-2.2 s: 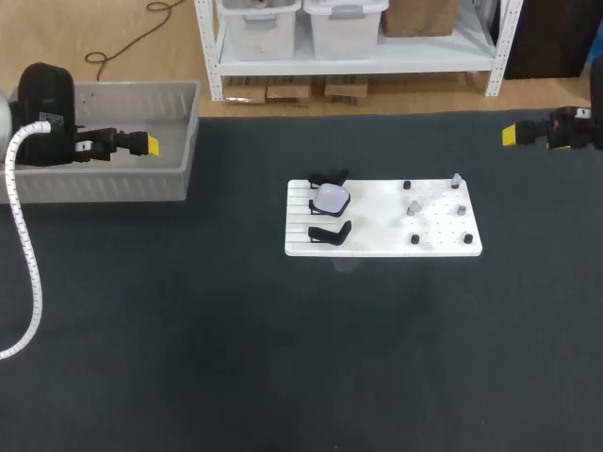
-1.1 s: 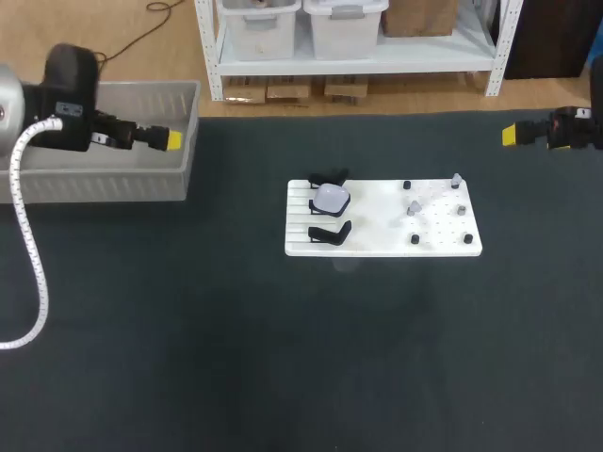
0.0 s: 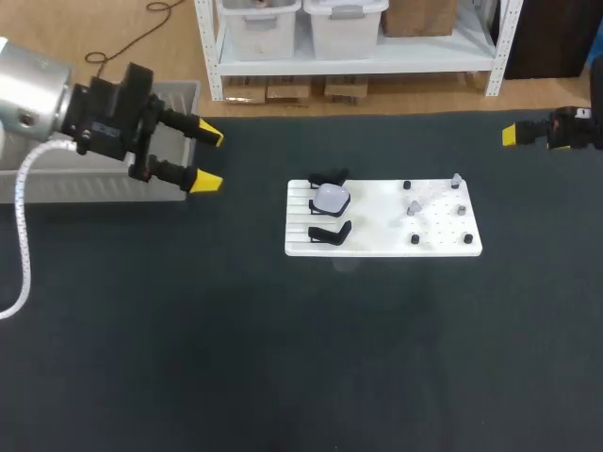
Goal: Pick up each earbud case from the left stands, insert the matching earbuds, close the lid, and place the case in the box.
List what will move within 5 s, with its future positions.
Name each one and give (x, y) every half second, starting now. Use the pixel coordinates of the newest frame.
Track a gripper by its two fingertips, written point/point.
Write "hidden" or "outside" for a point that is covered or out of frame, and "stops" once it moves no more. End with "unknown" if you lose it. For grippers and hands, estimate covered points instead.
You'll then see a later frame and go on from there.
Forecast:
lavender earbud case: (331, 198) (331, 198) (331, 198) (331, 198) (331, 198) (331, 198) (332, 198) (332, 198) (331, 196) (329, 186) (327, 175)
robot's left gripper: (218, 140)/(217, 180) (249, 167)/(244, 206) (275, 169)/(271, 207) (299, 178)/(292, 213) (311, 180)/(306, 213) (323, 185)/(320, 216) (325, 189)/(325, 211) (326, 188)/(325, 209) (326, 190)/(326, 208) (328, 192)/(328, 208) (329, 189)/(328, 198)

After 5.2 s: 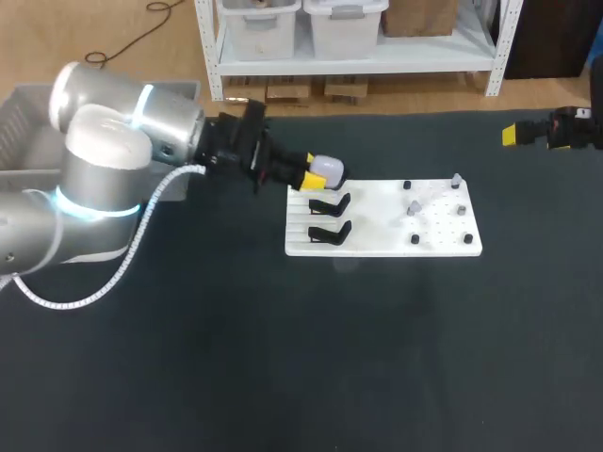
lavender earbud case: (326, 171) (308, 147) (301, 150) (310, 156) (321, 167) stops
robot's left gripper: (325, 173)/(324, 182) (309, 148)/(307, 158) (302, 149)/(300, 160) (314, 162)/(313, 172) (323, 167)/(322, 178) stops
robot's right gripper: (506, 140)/(548, 143) (506, 140)/(548, 143) (506, 140)/(548, 143) (481, 132)/(522, 128) (439, 165)/(478, 154) (380, 188)/(420, 173) (342, 184)/(382, 170) (326, 176)/(367, 164) (324, 177)/(366, 166) (327, 170)/(370, 162) (347, 130)/(390, 119)

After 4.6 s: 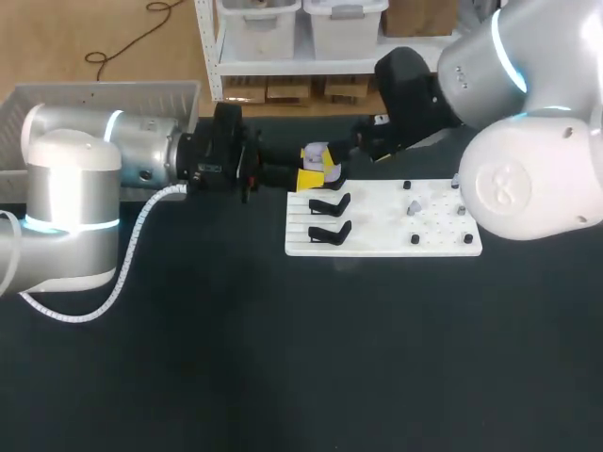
robot's right gripper: (328, 165)/(371, 157) (357, 124)/(401, 108) (432, 134)/(478, 109) (439, 166)/(491, 143) (435, 165)/(487, 142) (444, 171)/(495, 145) (443, 184)/(490, 156) (450, 186)/(478, 171) (450, 186)/(472, 176) (452, 185)/(468, 177) (456, 185)/(466, 180)

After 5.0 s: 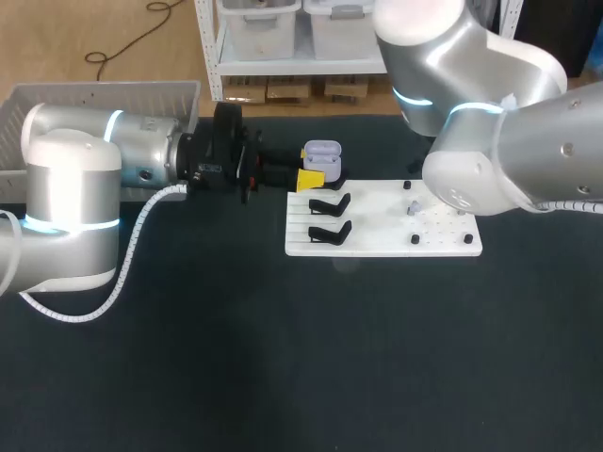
lavender earbud: hidden hidden hidden (414, 130) (410, 125) (388, 118) (361, 116) (352, 116) (344, 122) (343, 122) (340, 128)
robot's right gripper: (456, 185)/(466, 180) (457, 169)/(466, 165) (447, 145)/(458, 141) (410, 136)/(421, 132) (411, 136)/(422, 132) (393, 112)/(407, 108) (355, 121)/(368, 118) (348, 124)/(361, 123) (342, 124)/(354, 126) (343, 122)/(355, 125) (339, 139)/(349, 142)

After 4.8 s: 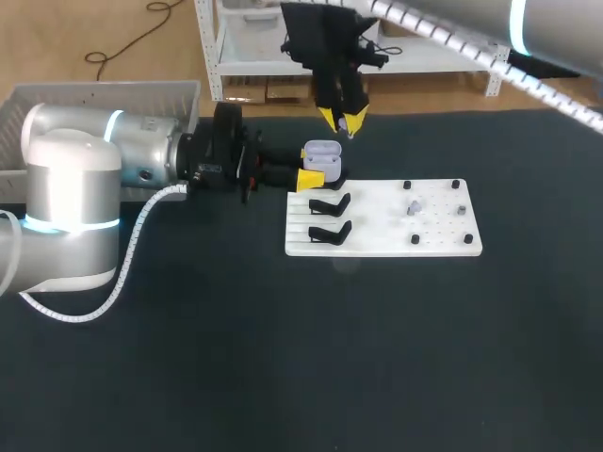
lavender earbud: (345, 126) (334, 130) (323, 134) (321, 139) (321, 145) (324, 152) (328, 156) stops
robot's right gripper: (343, 129)/(354, 132) (332, 140)/(342, 142) (324, 140)/(333, 142) (317, 144)/(327, 146) (321, 147)/(330, 149) (325, 154)/(334, 156) (327, 157)/(336, 159) (312, 146)/(340, 153) (320, 99)/(385, 113) (389, 107)/(458, 119) (396, 106)/(465, 127)

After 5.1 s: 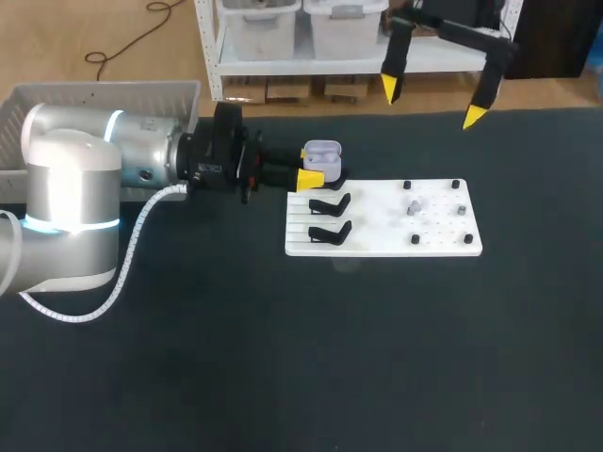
robot's right gripper: (397, 105)/(464, 129) (398, 102)/(463, 135) (400, 101)/(462, 139) (414, 90)/(477, 124) (410, 104)/(475, 126) (404, 132)/(466, 152) (403, 130)/(465, 150) (403, 130)/(465, 150) (401, 171)/(462, 181) (400, 193)/(457, 208) (396, 196)/(446, 210)

